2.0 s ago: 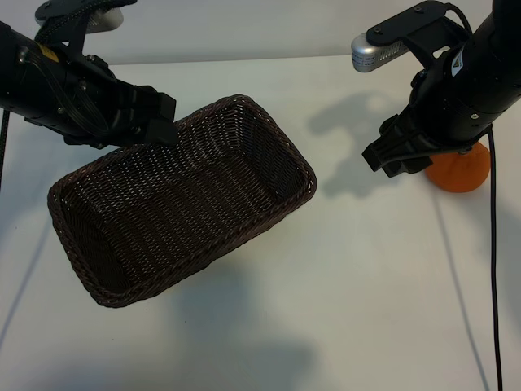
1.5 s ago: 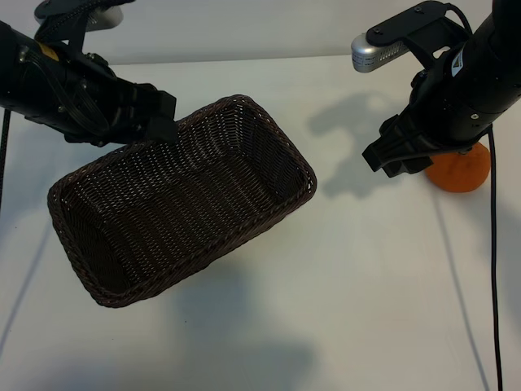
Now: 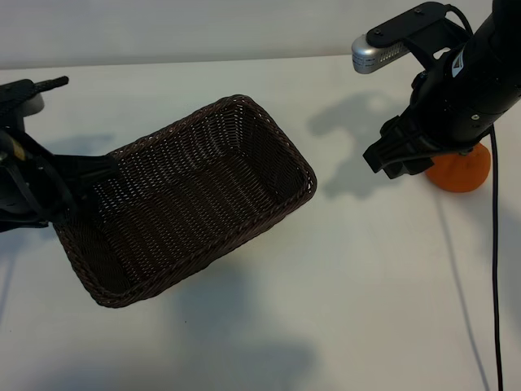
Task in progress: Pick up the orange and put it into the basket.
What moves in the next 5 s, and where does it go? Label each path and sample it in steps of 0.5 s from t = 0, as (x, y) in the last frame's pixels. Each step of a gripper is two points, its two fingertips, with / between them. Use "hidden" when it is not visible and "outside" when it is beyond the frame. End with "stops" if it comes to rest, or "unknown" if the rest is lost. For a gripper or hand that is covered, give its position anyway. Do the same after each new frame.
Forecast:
dark brown wicker basket: (182, 201) (182, 201) (182, 201) (182, 201) (182, 201) (182, 201) (182, 201) (182, 201) (183, 201) (184, 201) (194, 207)
robot's left gripper: (48, 215)/(93, 203) (52, 226)/(97, 213) (44, 230)/(89, 217) (34, 230)/(80, 217) (24, 254)/(70, 241) (34, 240)/(78, 223) (54, 241)/(94, 223) (68, 244)/(107, 227) (79, 250)/(117, 234) (89, 263)/(125, 245) (98, 257)/(125, 242)

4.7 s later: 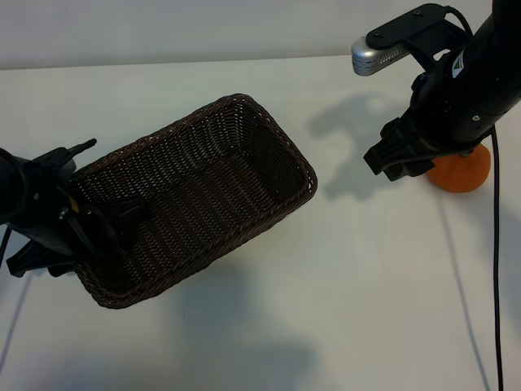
dark brown wicker basket: (184, 201) (201, 212) (196, 225) (195, 225) (208, 214) (214, 162) (230, 134) (251, 141) (258, 145) (258, 149) (257, 153)
robot's left gripper: (93, 263)/(128, 245) (100, 255)/(126, 241) (88, 238)/(114, 225) (88, 222)/(111, 208) (109, 197)/(128, 183) (114, 148)/(132, 134) (138, 132)/(155, 117) (173, 138)/(190, 124) (174, 143)/(191, 129) (175, 145)/(191, 131) (171, 153)/(187, 139)

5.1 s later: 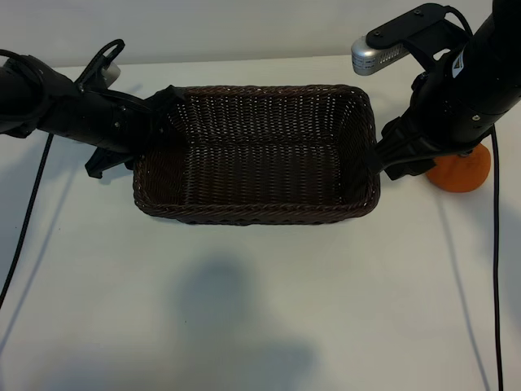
dark brown wicker basket: (257, 154) (257, 160) (259, 162) (261, 166) stops
robot's left gripper: (171, 153)/(187, 139) (172, 159)/(188, 145) (173, 163)/(192, 147) (166, 167)/(197, 142) (148, 154)/(181, 132) (137, 139)/(171, 119) (79, 127)/(122, 118) outside/(8, 96) outside outside outside

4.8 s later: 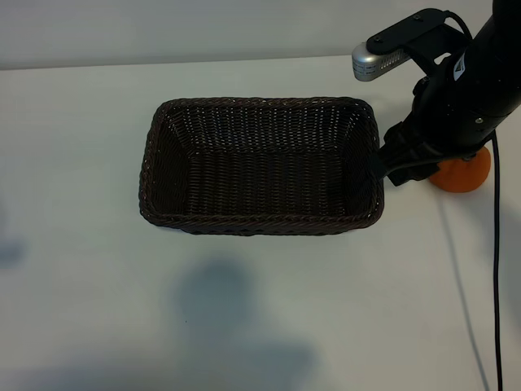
robot's right gripper: (394, 177)/(426, 158) (394, 177)/(426, 158) (394, 177)/(426, 158) (395, 177)/(426, 158) (395, 177)/(426, 158) (395, 177)/(426, 158) (395, 176)/(427, 158) (409, 134)/(446, 119) (433, 124)/(471, 114) (435, 142)/(470, 134) (445, 146)/(477, 141)

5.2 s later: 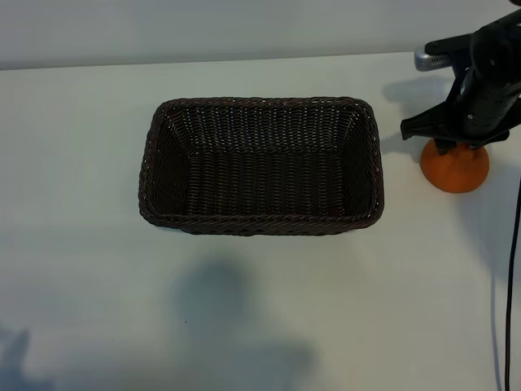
orange: (454, 164) (453, 165) (459, 152) (485, 96) (449, 97) (330, 112) (307, 152) (306, 184) stops
robot's right gripper: (442, 148)/(470, 144) (448, 157)/(458, 155) (456, 143)/(463, 142) (497, 67)/(506, 66) (455, 70)/(463, 68) (328, 83)/(336, 79) (303, 126)/(310, 123) (301, 171)/(307, 169) (281, 180)/(320, 163) (282, 123)/(321, 105) (364, 81)/(404, 66)

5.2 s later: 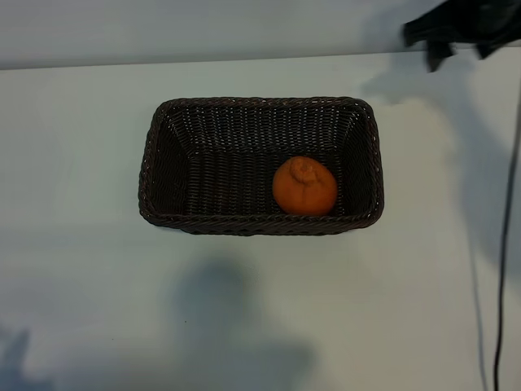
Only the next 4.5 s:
robot's right gripper: (431, 64)/(474, 53) (485, 46)/outside outside outside outside outside outside outside outside outside

